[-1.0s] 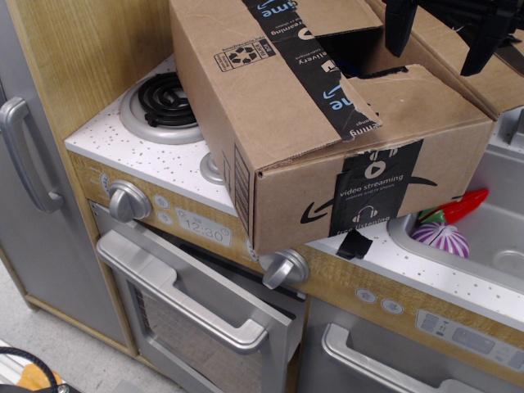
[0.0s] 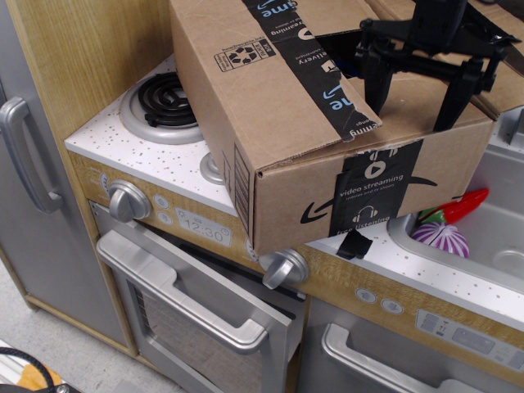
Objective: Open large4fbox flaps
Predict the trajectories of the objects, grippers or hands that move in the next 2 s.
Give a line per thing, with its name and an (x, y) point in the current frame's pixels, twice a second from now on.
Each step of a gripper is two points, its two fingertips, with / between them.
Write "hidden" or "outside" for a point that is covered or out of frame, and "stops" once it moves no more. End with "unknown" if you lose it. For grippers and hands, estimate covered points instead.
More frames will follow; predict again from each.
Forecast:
taped cardboard box flap: (271, 72) (270, 69) (261, 61) (226, 73) (192, 85)
black robot gripper: (373, 117)/(438, 131) (364, 108)/(428, 129) (333, 83)/(393, 117) (251, 73)/(310, 106) (169, 64)/(226, 95)

